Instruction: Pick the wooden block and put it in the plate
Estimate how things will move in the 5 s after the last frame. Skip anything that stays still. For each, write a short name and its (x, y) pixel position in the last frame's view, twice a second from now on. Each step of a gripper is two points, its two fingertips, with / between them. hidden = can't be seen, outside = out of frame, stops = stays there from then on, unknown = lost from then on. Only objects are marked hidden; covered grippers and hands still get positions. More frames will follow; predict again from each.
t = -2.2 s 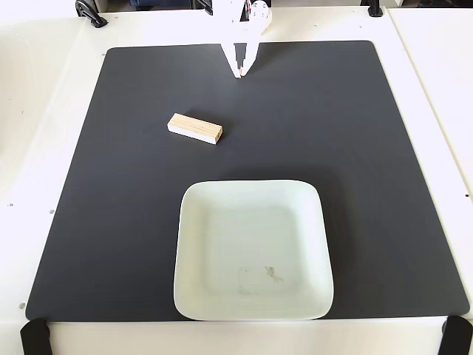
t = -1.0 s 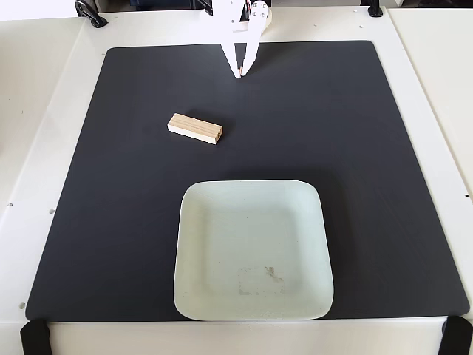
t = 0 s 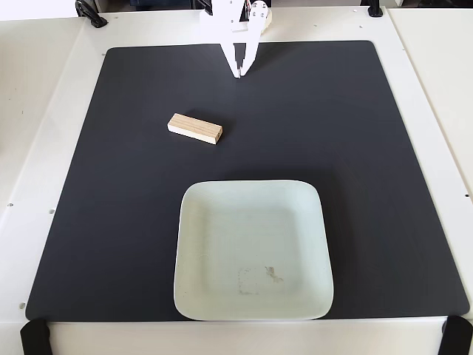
wooden block: (195, 129) (195, 129) (195, 129) (195, 129) (195, 129) (195, 129) (195, 129) (194, 129) (200, 98) (206, 56) (231, 71)
white robot gripper: (237, 77)/(242, 75) (228, 52)/(232, 51) (207, 68)/(206, 73) (194, 98)/(185, 112) (200, 106)/(186, 129) (205, 115)/(188, 146) (208, 119)/(191, 152) (202, 124)/(194, 143) (208, 94)/(204, 111) (212, 54)/(217, 65) (224, 77)/(247, 80)

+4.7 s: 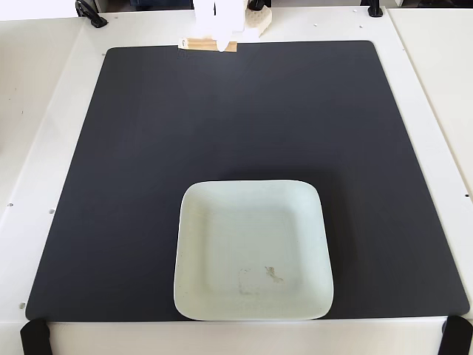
wooden block: (208, 44) (246, 89) (270, 180) (267, 187) (253, 208) (240, 229) (234, 237) stops
white robot gripper: (212, 43)/(222, 51) (232, 100)/(263, 100) (251, 189)/(286, 186) (248, 195)/(283, 192) (243, 194)/(302, 184) (238, 194)/(322, 176) (239, 177)/(290, 165) (241, 136)/(248, 134) (238, 89)/(244, 86) (240, 84)/(246, 81) (242, 79)/(247, 77)

